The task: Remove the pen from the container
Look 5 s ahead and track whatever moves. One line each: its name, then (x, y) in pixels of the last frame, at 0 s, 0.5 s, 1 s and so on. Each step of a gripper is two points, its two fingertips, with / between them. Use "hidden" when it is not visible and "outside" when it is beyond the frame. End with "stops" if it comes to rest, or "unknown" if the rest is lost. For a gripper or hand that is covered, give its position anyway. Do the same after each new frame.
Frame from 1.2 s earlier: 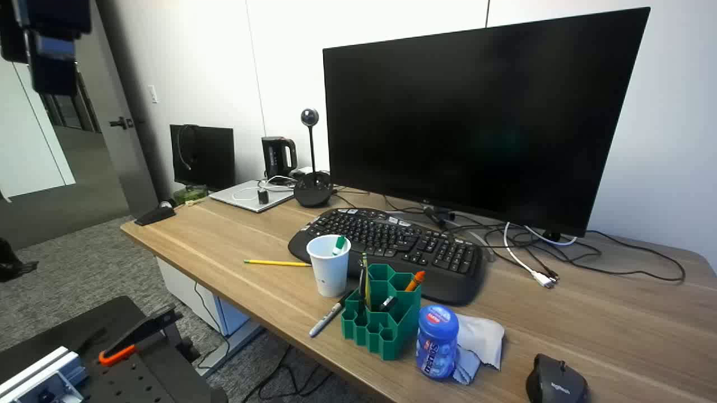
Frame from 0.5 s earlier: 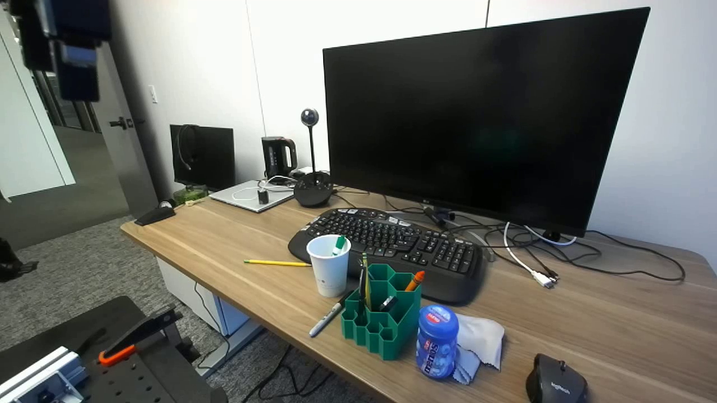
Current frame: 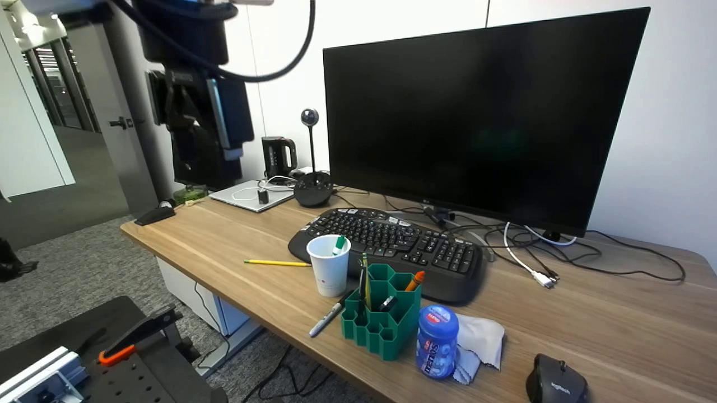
black pen: (362, 292) (362, 292) (362, 292) (362, 292) (362, 292) (360, 291) (357, 289) (354, 287) (337, 290) (314, 295) (291, 300)
gripper: (231, 179)/(190, 163) (302, 244)/(261, 226) (339, 277)/(306, 253) (366, 290)/(333, 267) (373, 294)/(340, 271) (376, 300)/(349, 280) (366, 301)/(358, 295) (362, 297)/(357, 294) (355, 274)/(350, 271) (313, 265)/(308, 264) (306, 283)/(300, 283)

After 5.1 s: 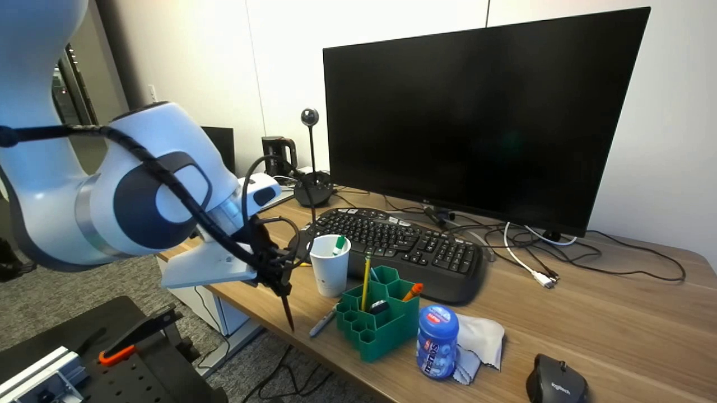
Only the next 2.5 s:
black pen: (285, 301) (267, 292) (278, 296) (288, 299) (294, 298) (300, 298)
gripper: (288, 289)/(283, 290) (265, 283)/(260, 284) (278, 279)/(272, 282) (290, 301)/(265, 312) (295, 315)/(253, 332) (286, 325)/(241, 326)

